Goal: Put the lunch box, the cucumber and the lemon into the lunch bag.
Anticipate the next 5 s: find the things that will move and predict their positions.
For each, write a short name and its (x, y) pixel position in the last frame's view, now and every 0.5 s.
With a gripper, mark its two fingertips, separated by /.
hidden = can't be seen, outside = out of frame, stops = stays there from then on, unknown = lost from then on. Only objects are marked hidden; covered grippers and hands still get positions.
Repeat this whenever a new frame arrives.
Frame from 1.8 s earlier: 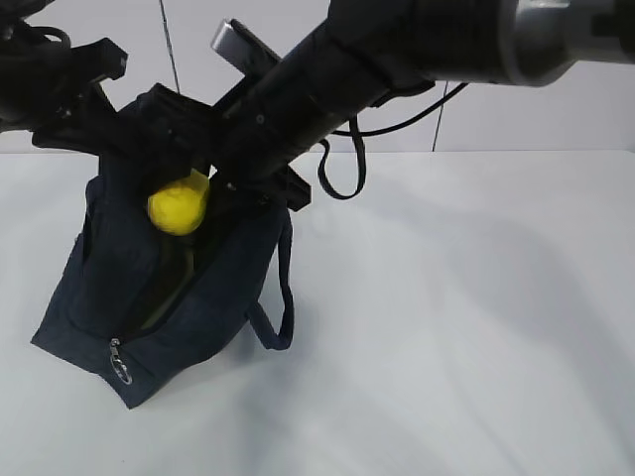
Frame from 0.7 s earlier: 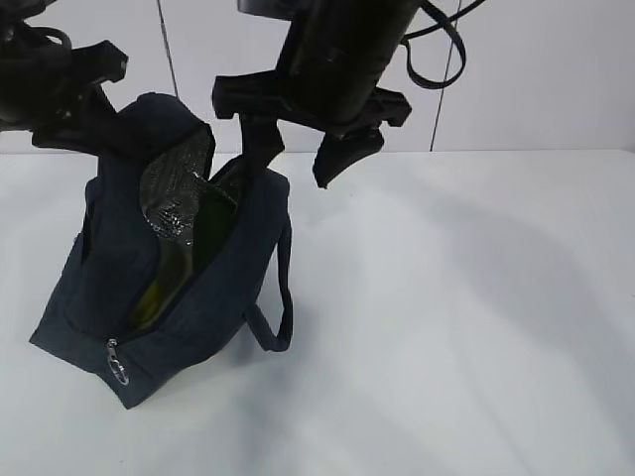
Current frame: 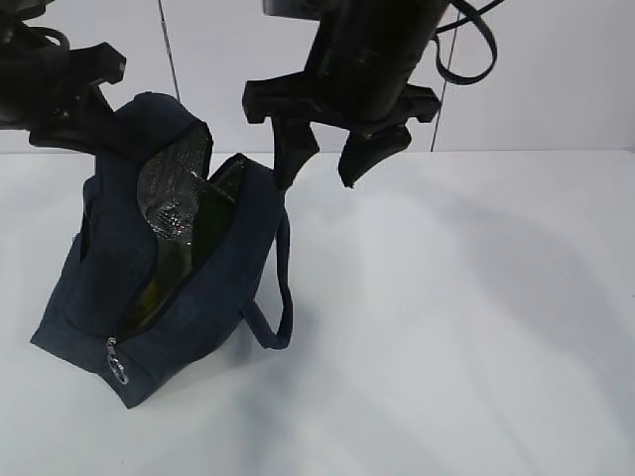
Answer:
yellow lemon: (141, 299) (141, 299) (141, 299) (143, 298) (144, 297) (154, 301) hidden hidden hidden hidden hidden
navy zippered lunch bag: (160, 258) (160, 258) (160, 258) (163, 257) (166, 255) (174, 253) (244, 234) (305, 223) (321, 227) (327, 234) (332, 240)
green cucumber: (208, 236) (208, 236) (209, 236) (214, 239) (220, 241) (222, 241) (269, 217) (300, 206) hidden hidden hidden
robot's left gripper: (132, 149)/(132, 149) (131, 148)/(131, 148) (131, 148)/(131, 148) (137, 145)/(137, 145) (142, 145)/(142, 145) (147, 145)/(147, 145) (193, 149)/(193, 149) (264, 165)/(264, 165) (274, 166)/(274, 166) (280, 169)/(280, 169) (278, 184)/(289, 177)
robot's right gripper: (286, 180)/(340, 176) (322, 230)/(379, 228) (287, 246)/(337, 257) (269, 209)/(304, 231) (264, 246)/(286, 261) (266, 253)/(266, 253) (315, 210)/(316, 211) (352, 168)/(353, 168) (367, 175)/(367, 175) (368, 169)/(369, 169) (361, 152)/(377, 159)

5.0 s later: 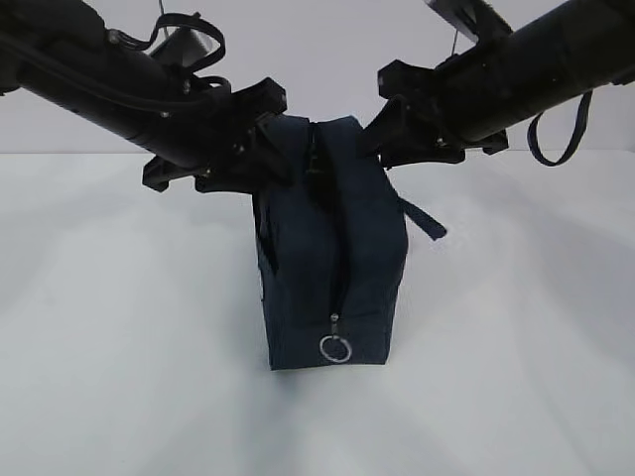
robot's left gripper: (277, 185)/(291, 176) (242, 182)/(279, 165) (157, 165)/(199, 160) (88, 207)/(129, 208) outside/(23, 267) outside outside outside outside outside outside
robot's right gripper: (359, 150)/(379, 158) (356, 137)/(390, 146) (407, 167)/(445, 171) (504, 200)/(551, 197) (584, 314)/(628, 300) (594, 413)/(633, 392) (577, 356)/(619, 336) (571, 368)/(612, 344) (497, 418)/(535, 386) outside/(404, 446) (314, 399)/(360, 377)

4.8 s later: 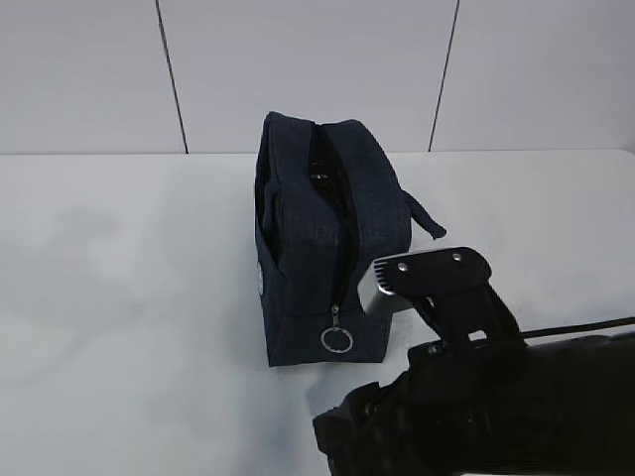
robot's right gripper: (321, 438)/(369, 414) (344, 392)/(388, 367) (377, 395)/(416, 357) (331, 373)/(370, 340) (319, 361)/(360, 335) (320, 363)/(360, 337) (325, 372)/(364, 344) (310, 363)/(348, 337) (314, 353)/(329, 342) (328, 343)/(328, 342) (340, 351)/(340, 351)

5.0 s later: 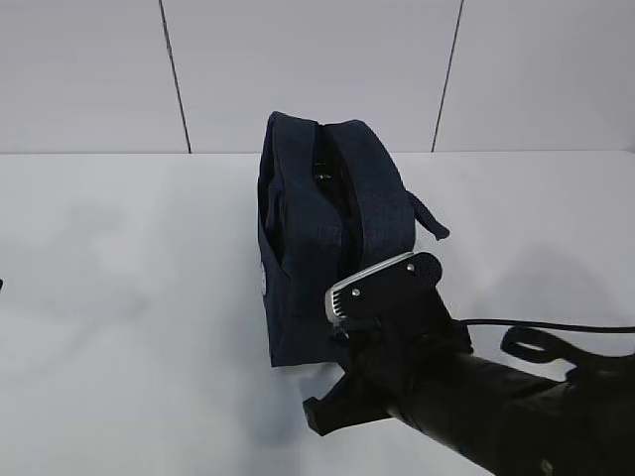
navy zippered lunch bag: (335, 240) (333, 244) (329, 246) (334, 246) (336, 248) (317, 244) (301, 243) (285, 242) (274, 241) stops
robot's left gripper: outside outside outside outside outside outside outside outside/(10, 242) (24, 206)/(61, 212) (101, 188)/(134, 202) (123, 209)/(155, 213)
robot's right gripper: (338, 349)/(339, 348) (331, 364)/(332, 364) (322, 353)/(322, 352) (348, 322)/(348, 321) (351, 243)/(351, 242) (296, 201)/(296, 200) (238, 181)/(238, 181) (233, 172)/(233, 171) (225, 151)/(225, 150) (230, 151)/(230, 151) (231, 149)/(231, 148)

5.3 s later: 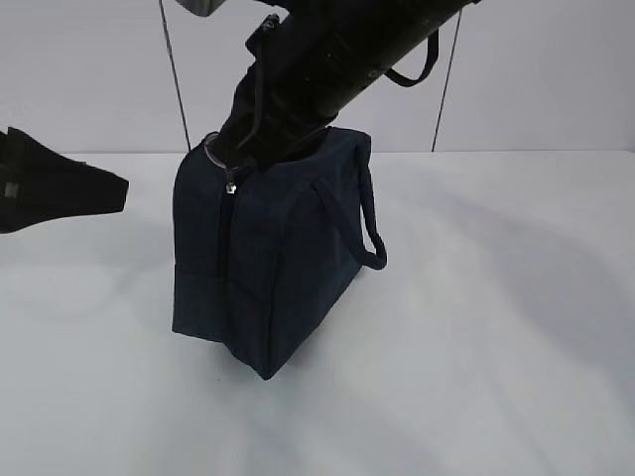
navy zippered lunch bag: (271, 244) (271, 244) (271, 244) (271, 244) (272, 244) (271, 245) (266, 239) (262, 239) (261, 248) (259, 258) (254, 266)
robot's left gripper: (95, 184)/(119, 192) (151, 194)/(168, 205) (178, 181)/(193, 192) (189, 177)/(199, 183) (199, 188)/(200, 188) (203, 187)/(203, 187) (205, 190)/(205, 191) (207, 195)/(207, 195) (208, 217)/(208, 217) (204, 224)/(204, 224) (198, 237)/(198, 237)
robot's right gripper: (231, 149)/(231, 148) (231, 149)/(231, 148) (231, 149)/(231, 148) (231, 149)/(231, 149) (231, 151)/(232, 150) (231, 143)/(232, 142) (230, 114)/(230, 113) (250, 85)/(250, 85) (256, 107)/(257, 107) (274, 129)/(274, 129) (282, 130)/(283, 130)

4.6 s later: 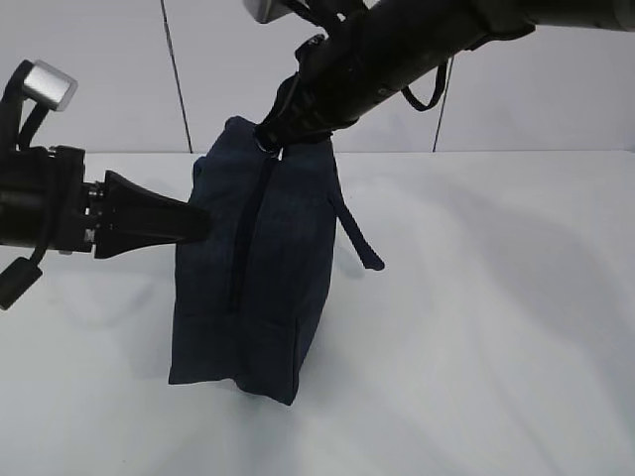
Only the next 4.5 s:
navy zippered lunch bag: (257, 259) (252, 269) (228, 296) (223, 301) (221, 299) (218, 297) (195, 296) stops
robot's left gripper: (203, 225)/(203, 226) (194, 240)/(194, 240) (170, 244)/(170, 244) (163, 246)/(163, 246) (161, 238)/(161, 238) (142, 245)/(159, 248) (134, 137)/(158, 128) (150, 111)/(176, 101) (178, 126)/(203, 115) (210, 161)/(234, 154)
robot's right gripper: (273, 135)/(273, 135) (285, 126)/(285, 126) (290, 140)/(291, 139) (287, 177)/(288, 177) (285, 182)/(285, 182) (275, 156)/(276, 156) (274, 160)/(274, 160) stops

